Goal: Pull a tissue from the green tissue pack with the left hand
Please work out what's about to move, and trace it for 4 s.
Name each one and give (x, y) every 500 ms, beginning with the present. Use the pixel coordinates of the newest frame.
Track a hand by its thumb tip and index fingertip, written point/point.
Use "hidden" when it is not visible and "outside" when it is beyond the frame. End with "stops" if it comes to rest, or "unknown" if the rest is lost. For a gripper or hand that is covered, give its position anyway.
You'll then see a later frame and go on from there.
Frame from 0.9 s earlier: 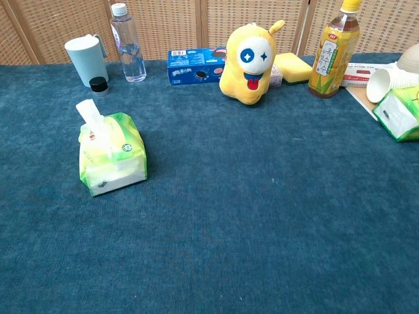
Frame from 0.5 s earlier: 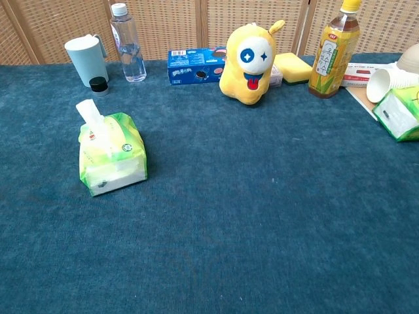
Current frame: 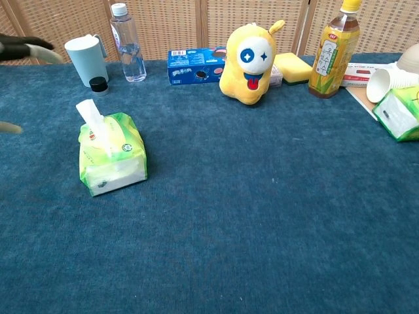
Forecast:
white tissue: (96, 124) (96, 124) (96, 124) (103, 124) (101, 120) (75, 61) (55, 129) (38, 217) (31, 238)
five-fingered robot hand: (20, 130)/(62, 60) (79, 133)/(115, 81) (92, 129)/(120, 92) (101, 121)/(100, 105) (95, 112)/(81, 103) (47, 49)/(27, 36) outside outside (0, 206)/(12, 179)

